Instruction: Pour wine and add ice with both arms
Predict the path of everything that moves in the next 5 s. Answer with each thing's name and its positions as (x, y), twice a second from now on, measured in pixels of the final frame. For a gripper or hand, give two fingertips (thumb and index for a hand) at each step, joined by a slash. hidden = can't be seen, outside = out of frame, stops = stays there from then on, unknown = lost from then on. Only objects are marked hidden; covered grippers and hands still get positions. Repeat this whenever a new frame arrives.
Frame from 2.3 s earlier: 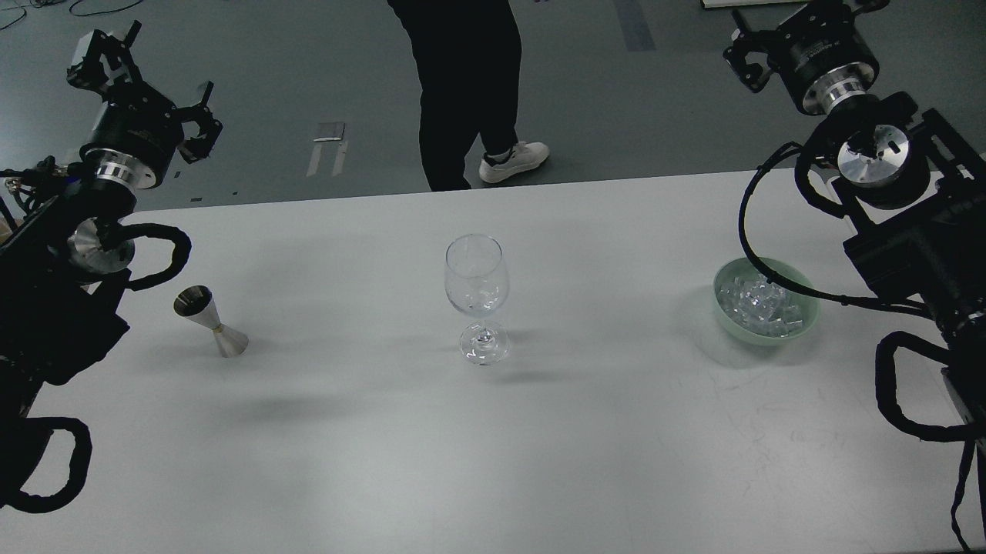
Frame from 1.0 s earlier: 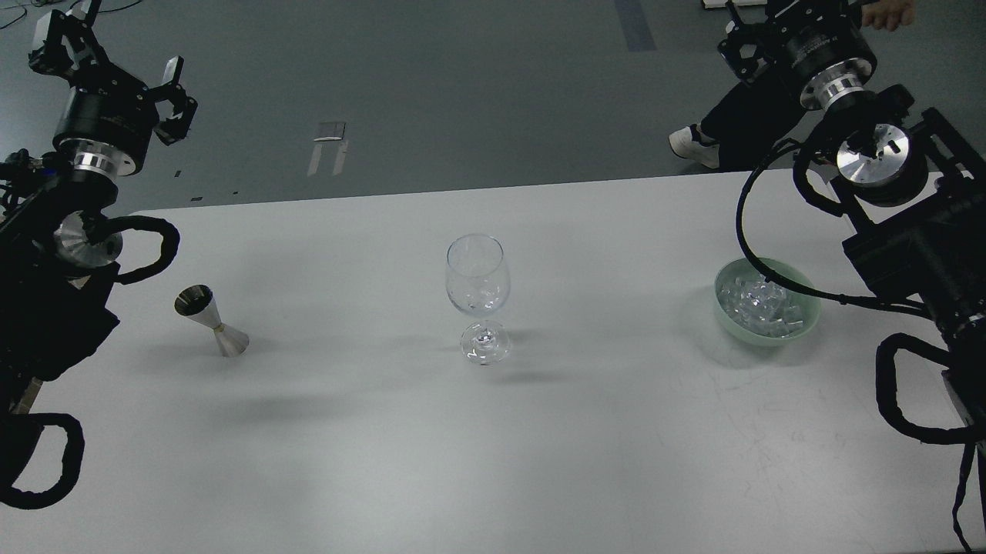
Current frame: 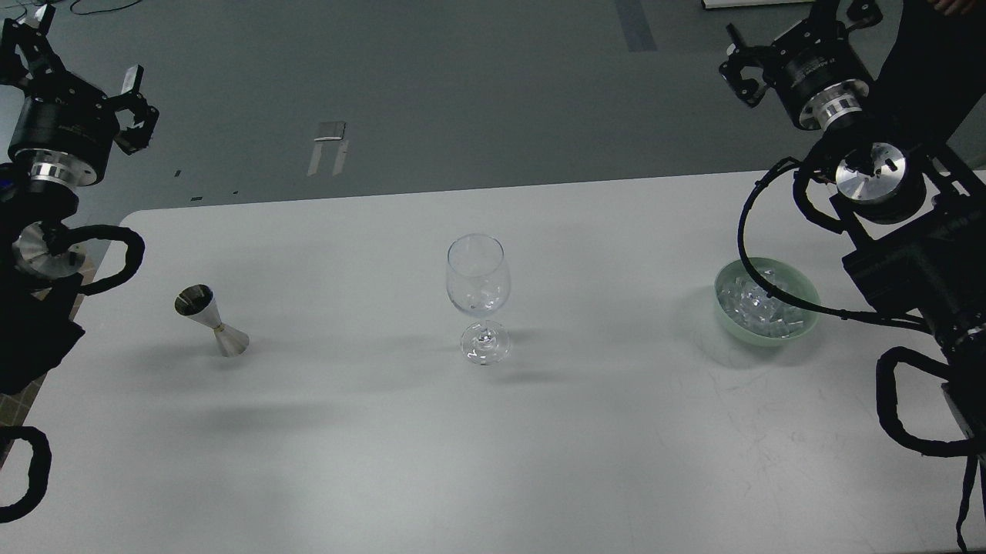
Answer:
human hand: (971, 8)/(955, 14) (974, 71)/(983, 80) (948, 71)/(957, 87) (910, 60)/(915, 79) (896, 47)/(899, 63) (900, 40)/(904, 55) outside outside outside outside outside
robot's left gripper: (48, 13)/(129, 65) (5, 24)/(92, 77) outside/(58, 112) outside/(19, 225) outside/(79, 364) (40, 390)/(123, 407) (67, 381)/(150, 400) (73, 355)/(144, 373) (130, 347)/(197, 365) (151, 349)/(215, 363) (171, 351)/(219, 359)
robot's right gripper: outside/(734, 28) outside/(736, 53) (811, 16)/(741, 68) (815, 22)/(746, 74) (816, 36)/(748, 86) (815, 50)/(747, 99) (822, 59)/(755, 108) (810, 57)/(744, 107) (805, 60)/(740, 109) (804, 61)/(740, 111) (828, 67)/(763, 117)

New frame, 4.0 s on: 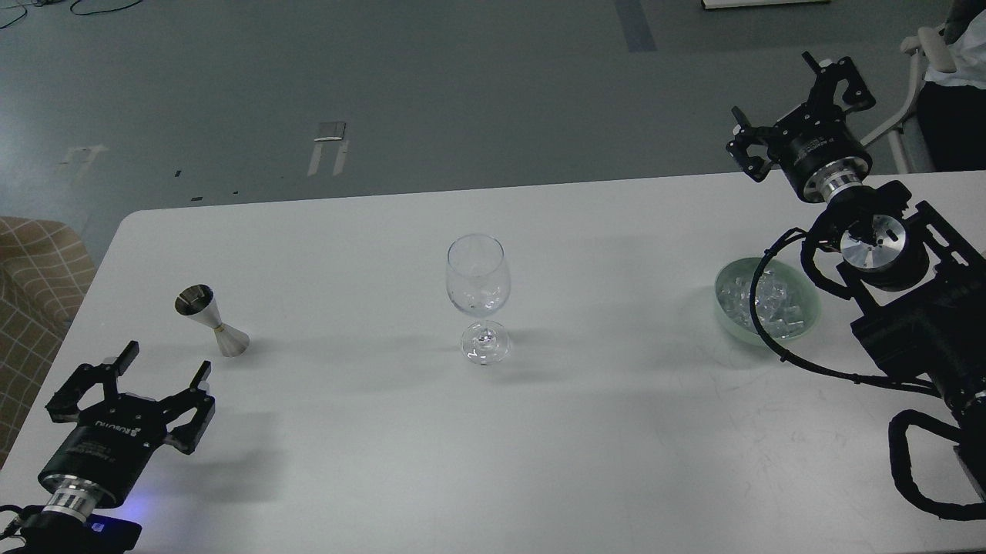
robot's left gripper: (133, 348)/(200, 365) (154, 350)/(213, 362) (172, 352)/(219, 360) (183, 347)/(228, 354) (184, 324)/(231, 332) (179, 323)/(226, 331) (176, 326)/(222, 333) (178, 312)/(228, 321) (181, 309)/(229, 316) (196, 295)/(231, 301) (200, 299)/(233, 305)
robot's right gripper: (804, 61)/(739, 110) (805, 60)/(740, 110) (829, 67)/(764, 117) (830, 67)/(765, 118) (830, 73)/(765, 123) (829, 73)/(764, 123) (829, 72)/(764, 122) (830, 76)/(766, 126) stops

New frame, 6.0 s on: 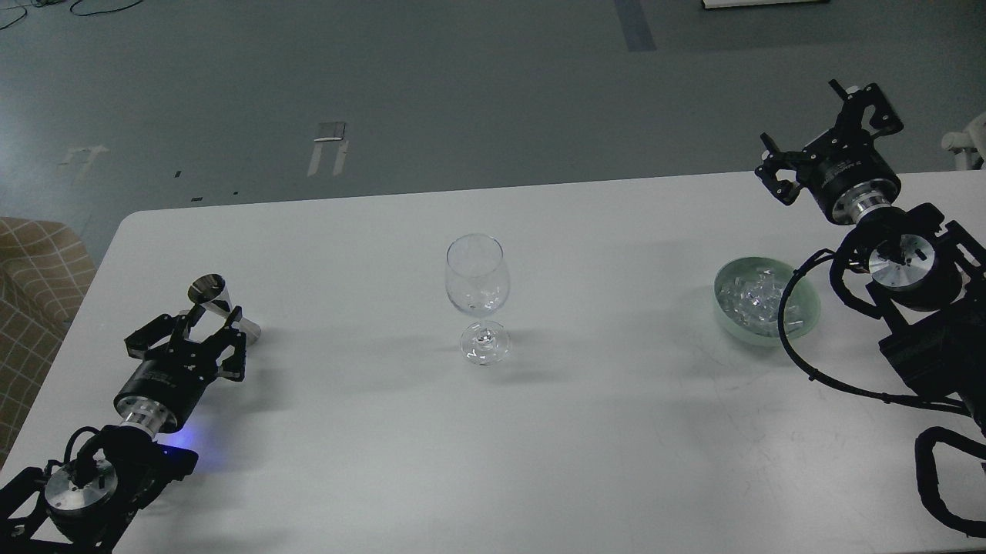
robot's left gripper: (201, 303)/(236, 310) (185, 311)/(235, 321) (193, 307)/(248, 318) (186, 292)/(239, 302) (185, 301)/(227, 309) (199, 300)/(241, 308) (198, 292)/(236, 299) (200, 289)/(234, 294) (215, 287)/(237, 291) (218, 288)/(234, 290) (220, 284)/(227, 285)
robot's right gripper: (831, 89)/(767, 138) (830, 93)/(767, 142) (831, 97)/(768, 145) (837, 99)/(774, 147) (839, 99)/(776, 147) (839, 99)/(776, 147) (839, 99)/(776, 147) (839, 102)/(776, 149) (844, 107)/(781, 154) (851, 105)/(788, 153) (852, 106)/(789, 154)

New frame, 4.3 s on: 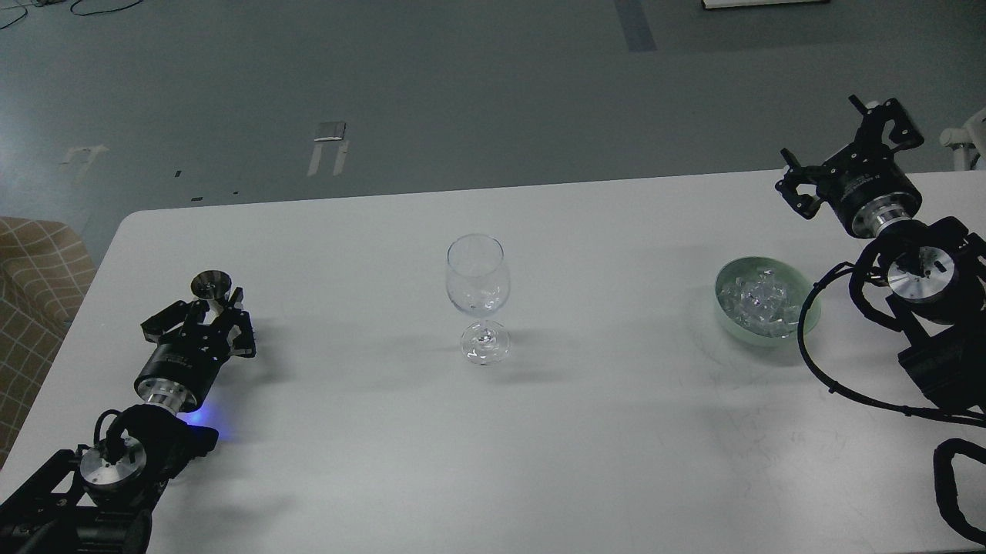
steel jigger: (222, 303) (219, 295) (213, 287) (210, 263) (257, 228) (333, 221) (376, 226) (393, 228) (408, 231) (413, 239) (418, 233)
robot's left gripper: (217, 288)/(235, 291) (220, 286)/(230, 287) (215, 279)/(215, 279) (217, 255)/(217, 255) (253, 205)/(254, 205) (369, 218)/(369, 218) (392, 217)/(392, 217) (413, 221)/(413, 221) (425, 221)/(425, 221) (435, 223)/(435, 223) (439, 221)/(439, 221)
robot's right gripper: (851, 105)/(788, 153) (852, 105)/(789, 153) (861, 103)/(797, 151) (874, 112)/(810, 160) (871, 118)/(808, 166) (882, 119)/(818, 167) (884, 136)/(821, 183) (885, 137)/(822, 185) (883, 145)/(822, 192) stops

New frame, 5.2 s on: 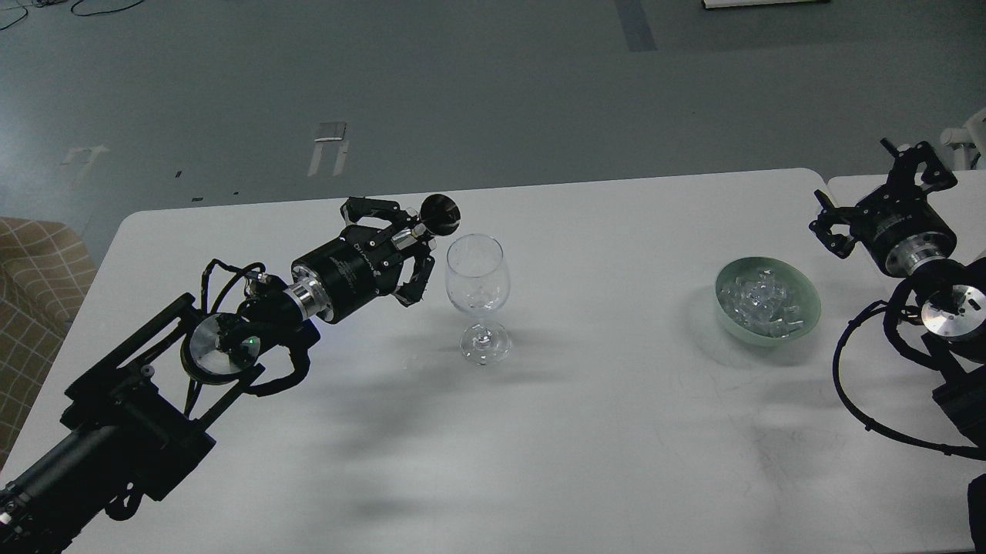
steel jigger: (417, 229) (418, 228) (419, 225) (419, 211) (417, 209) (416, 203) (410, 162) (403, 118) (398, 97) (339, 100) (271, 158)
robot's left gripper: (437, 217)/(437, 217) (439, 213)/(439, 213) (433, 212)/(433, 212) (433, 198)/(433, 198) (431, 197)/(431, 197) (433, 187)/(433, 187) (425, 153)/(425, 153) (420, 94)/(420, 94) (420, 77)/(420, 77) (358, 73)/(358, 73) (253, 137)/(253, 137)

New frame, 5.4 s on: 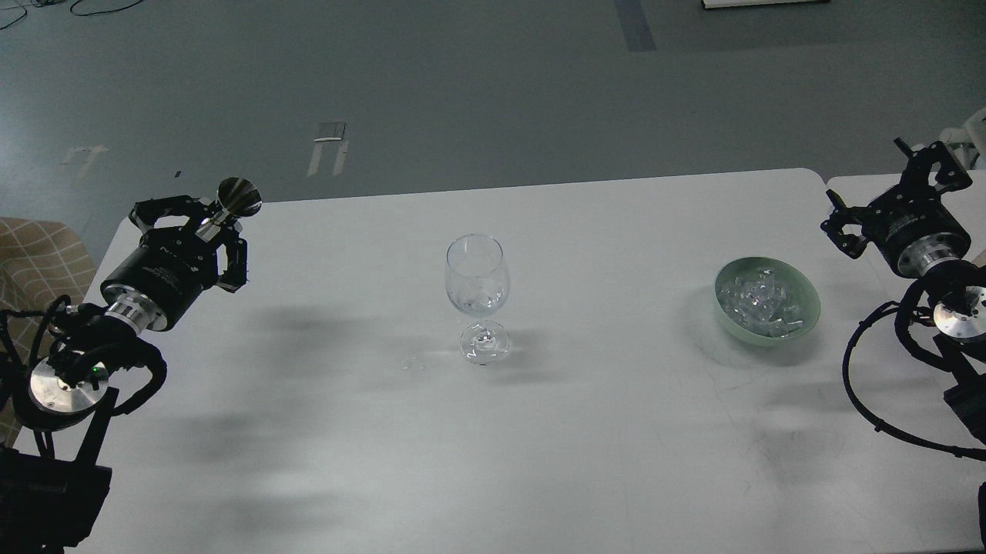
steel jigger: (222, 214) (196, 239) (171, 258) (167, 257) (176, 259) (180, 264) (182, 268) (185, 270) (186, 275) stops
robot's left gripper: (233, 198)/(233, 198) (208, 249)/(208, 249) (178, 248)/(178, 248) (177, 262)/(177, 262) (188, 263)/(188, 263) (191, 267)/(191, 267) (192, 272)/(194, 272) (186, 273)/(201, 272) (186, 276)/(203, 275) (175, 275)/(209, 274) (158, 271)/(217, 270)
robot's right gripper: (897, 147)/(833, 193) (896, 146)/(834, 194) (896, 149)/(835, 196) (926, 138)/(863, 188) (926, 138)/(863, 188) (926, 139)/(863, 190) (926, 144)/(864, 194) (939, 143)/(876, 194) (927, 143)/(867, 196) stops

